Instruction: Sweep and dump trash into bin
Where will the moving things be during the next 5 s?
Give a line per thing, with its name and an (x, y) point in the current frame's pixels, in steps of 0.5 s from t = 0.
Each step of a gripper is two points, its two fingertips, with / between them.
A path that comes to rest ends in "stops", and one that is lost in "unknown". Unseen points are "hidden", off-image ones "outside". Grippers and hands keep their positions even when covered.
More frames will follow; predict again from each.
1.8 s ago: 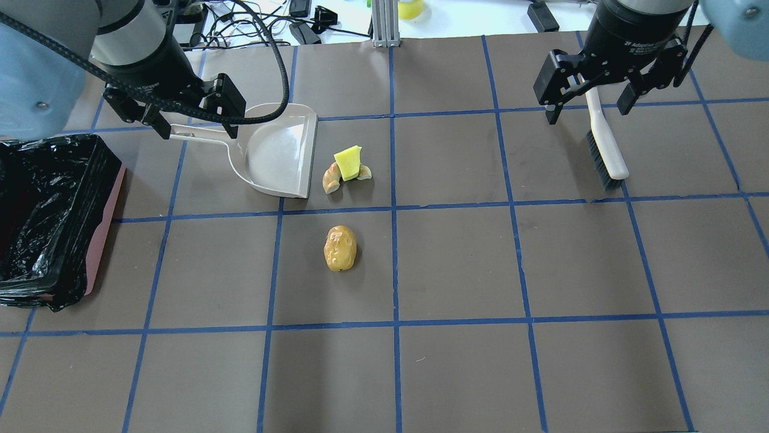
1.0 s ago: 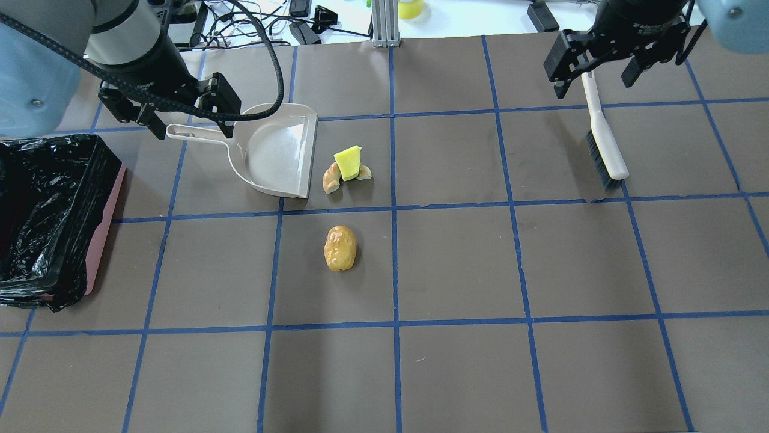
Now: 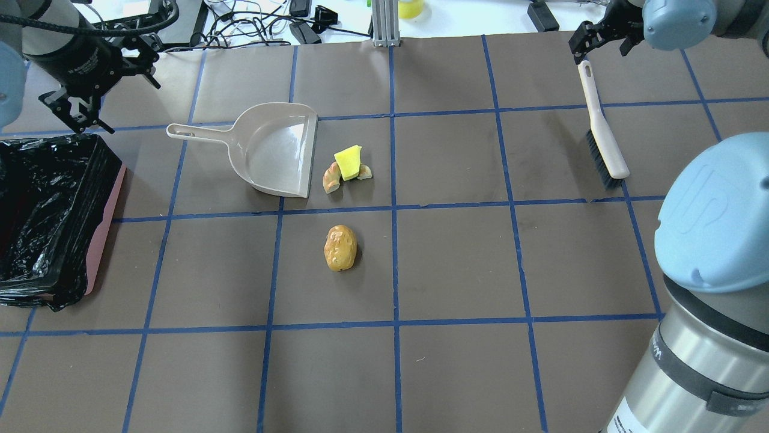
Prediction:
robot's left gripper: (112, 131)/(153, 90) (127, 156)/(142, 110) (151, 142)/(154, 105) (171, 137)/(171, 97) (201, 144)/(200, 106) (200, 150)/(201, 114) (203, 157)/(204, 124) (204, 145)/(205, 130) (192, 133)/(195, 120) (188, 137)/(192, 123) (197, 143)/(201, 130)
robot's right gripper: (579, 60)/(621, 53) (565, 78)/(603, 69) (565, 89)/(597, 78) (573, 94)/(601, 84) (576, 94)/(593, 88) (584, 89)/(587, 88) (580, 87)/(583, 86) (577, 90)/(584, 88) (577, 90)/(590, 85) (582, 86)/(599, 80) (583, 87)/(593, 84)

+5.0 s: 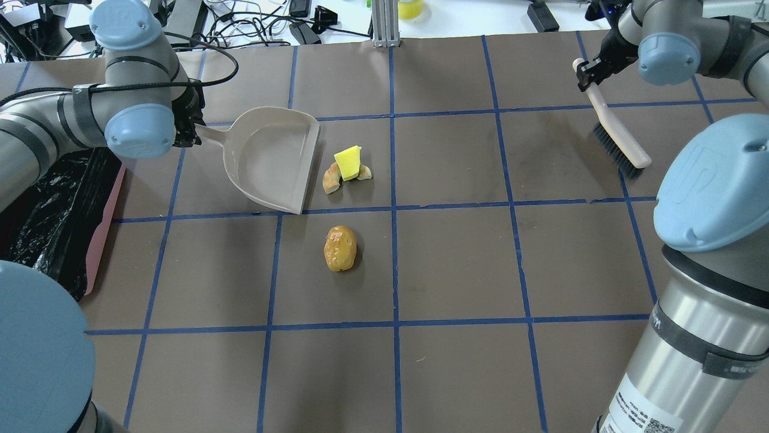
beige dustpan: (264, 155) (270, 162) (273, 166) (272, 168) (272, 168) (275, 167) stops
white hand brush with black bristles: (614, 124) (612, 120) (568, 118) (483, 123) (411, 132) (393, 139) (380, 142) (357, 142) (329, 144) (327, 144) (357, 155)
yellow sponge piece: (348, 162) (348, 162) (348, 162) (348, 162) (348, 162) (348, 162) (345, 161) (326, 158) (301, 152) (292, 148) (294, 146)
small croissant: (345, 176) (345, 176) (345, 176) (345, 176) (345, 176) (345, 176) (340, 174) (320, 171) (293, 162) (284, 158) (286, 155)
robot's left gripper: (197, 143)/(201, 129) (207, 150)/(211, 137) (208, 157)/(212, 143) (205, 165)/(208, 151) (206, 169)/(208, 156) (211, 171)/(212, 157) stops
robot's right gripper: (583, 87)/(593, 84) (585, 80)/(595, 77) (561, 70)/(573, 69) (473, 75)/(485, 76) (421, 86)/(432, 89) (403, 97)/(414, 100) (391, 102)/(402, 105) (370, 101)/(381, 105) (342, 100)/(353, 104) (335, 99)/(345, 104) (373, 96)/(384, 100)

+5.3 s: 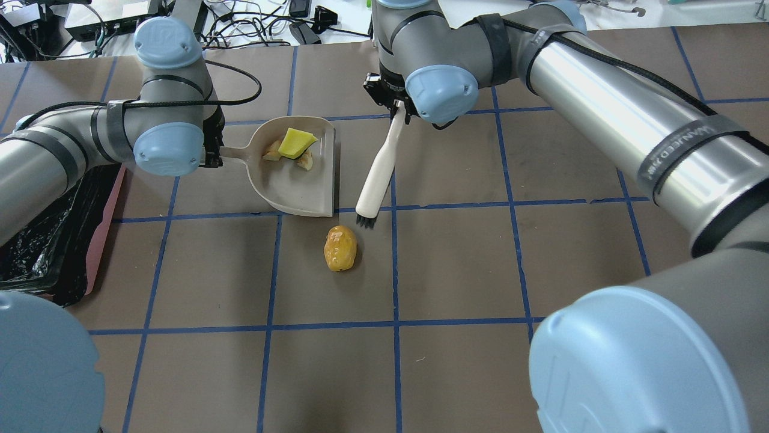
beige dustpan: (282, 162) (266, 184) (263, 204) (262, 223) (261, 240) (264, 239) (266, 236) (266, 236) (266, 236) (265, 232) (266, 229)
white hand brush with black bristles: (382, 167) (406, 217) (399, 231) (389, 241) (378, 249) (362, 246) (348, 236) (326, 220) (298, 220) (313, 220) (330, 220)
yellow sponge piece: (297, 143) (278, 163) (276, 182) (276, 202) (275, 219) (278, 217) (280, 216) (277, 215) (263, 204) (270, 207) (278, 210)
small croissant: (288, 153) (271, 172) (268, 191) (267, 210) (266, 227) (270, 226) (272, 224) (268, 222) (265, 219) stops
golden-brown potato: (340, 248) (340, 248) (340, 248) (340, 248) (339, 248) (334, 246) (327, 241) (305, 221) (280, 219) (290, 221) (300, 222)
robot's left gripper: (217, 166)/(219, 152) (198, 181)/(202, 167) (184, 217)/(188, 202) (181, 241)/(185, 225) (192, 244)/(194, 229) (196, 245)/(198, 229) (196, 242)/(198, 227) (196, 242)/(198, 226) (196, 241)/(198, 226) (195, 236)/(197, 220) (196, 234)/(198, 218)
robot's right gripper: (396, 116)/(407, 120) (423, 163)/(435, 167) (425, 183)/(437, 188) (408, 192)/(419, 197) (396, 194)/(407, 198) (375, 193)/(387, 197) (367, 186)/(378, 191) (343, 166)/(354, 170) (316, 164)/(327, 168) (324, 169)/(335, 173) (340, 168)/(352, 171)

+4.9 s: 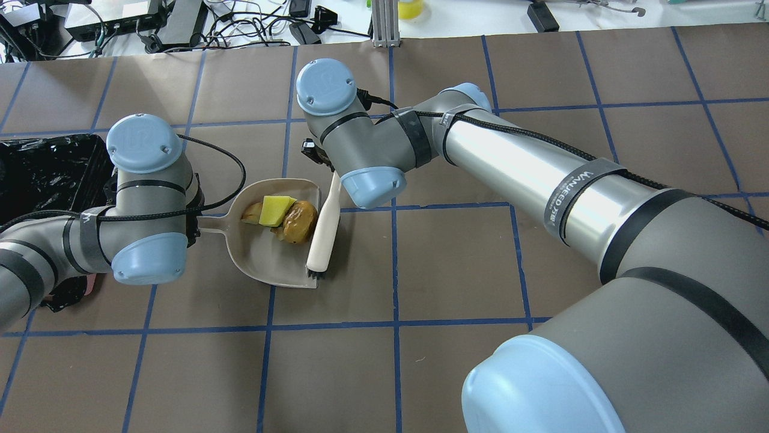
beige dustpan: (264, 230) (270, 227) (275, 223) (282, 218) (288, 204) (283, 161) (257, 124) (201, 107) (135, 110) (68, 113) (24, 136)
white hand brush with black bristles: (326, 220) (340, 221) (355, 222) (378, 218) (425, 201) (518, 164) (584, 137) (604, 128) stops
yellow sponge piece: (276, 210) (283, 207) (290, 204) (296, 198) (300, 183) (290, 138) (258, 101) (199, 83) (133, 88) (67, 92) (26, 114)
small croissant: (266, 216) (270, 213) (275, 209) (281, 203) (286, 190) (278, 150) (251, 116) (196, 101) (132, 105) (68, 109) hidden
golden-brown potato: (298, 223) (305, 219) (313, 216) (319, 210) (324, 194) (316, 148) (288, 108) (230, 88) (164, 93) (98, 98) (50, 126)
robot's left gripper: (195, 235)/(197, 219) (200, 232)/(202, 217) (207, 230)/(209, 214) (214, 226)/(216, 211) (220, 215)/(222, 200) (217, 182)/(217, 166) (189, 153)/(188, 136) (127, 141)/(125, 125) (51, 141)/(47, 124) outside outside
robot's right gripper: (337, 169)/(349, 171) (346, 169)/(357, 171) (362, 169)/(373, 170) (376, 168)/(388, 169) (415, 153)/(428, 152) (504, 110)/(516, 110) (573, 84)/(585, 83) (588, 81)/(600, 81) (587, 82)/(598, 81) stops

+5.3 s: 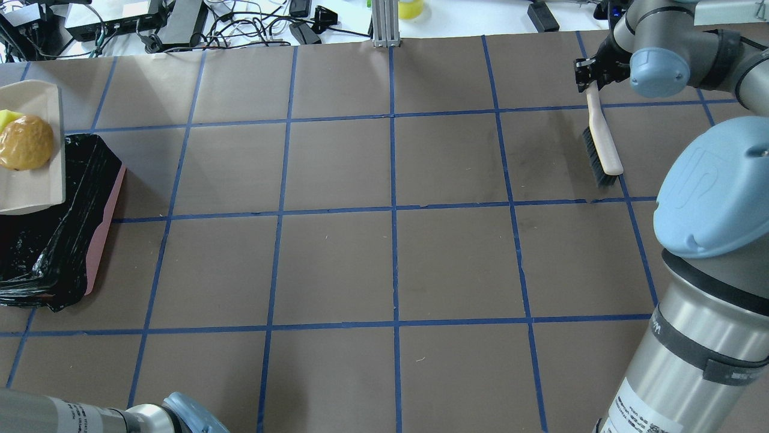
beige dustpan: (2, 152) (2, 180) (1, 198) (0, 191) (3, 173) (3, 159) (1, 148) (2, 133) (28, 115) (105, 107) (202, 106)
yellow sponge piece: (6, 127) hidden hidden hidden (4, 170) (20, 180) (51, 205) (66, 201) stops
small croissant: hidden hidden hidden hidden hidden hidden (28, 188) (36, 198) (37, 204) stops
golden-brown potato: (25, 143) (7, 177) (0, 201) hidden (53, 232) stops
robot's left gripper: outside outside outside outside outside outside outside outside outside (16, 61)/(27, 45) (122, 92)/(127, 76)
robot's right gripper: (582, 88)/(597, 87) (574, 89)/(605, 88) (573, 88)/(609, 87) (581, 82)/(623, 81) (586, 68)/(635, 68) (567, 42)/(622, 45) (562, 75)/(628, 73) (557, 114)/(625, 106) (551, 124)/(617, 117) (542, 125)/(607, 121) (542, 126)/(607, 122)

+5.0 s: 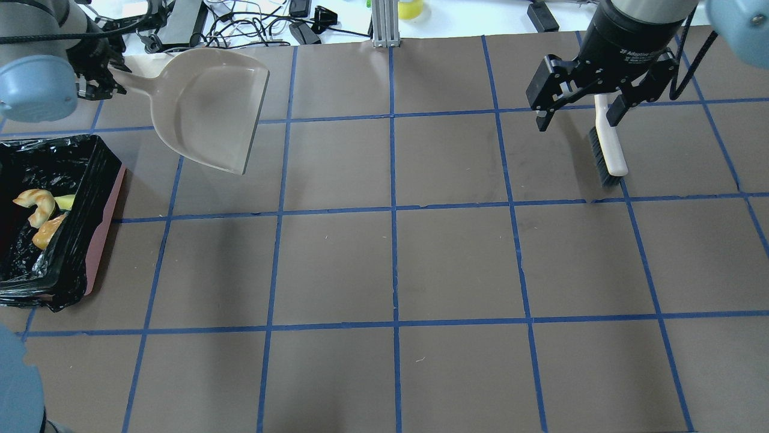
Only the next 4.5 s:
beige dustpan: (202, 106) (233, 119) (262, 133) (266, 138) (268, 142) (270, 146) stops
robot's left gripper: (122, 92)/(126, 76) (180, 120)/(183, 106) (199, 139)/(200, 126) (205, 147)/(206, 134) (207, 152)/(208, 139) (209, 153)/(210, 140) (208, 153)/(210, 139) (205, 149)/(211, 123) (188, 123)/(209, 86) (168, 100)/(202, 65)

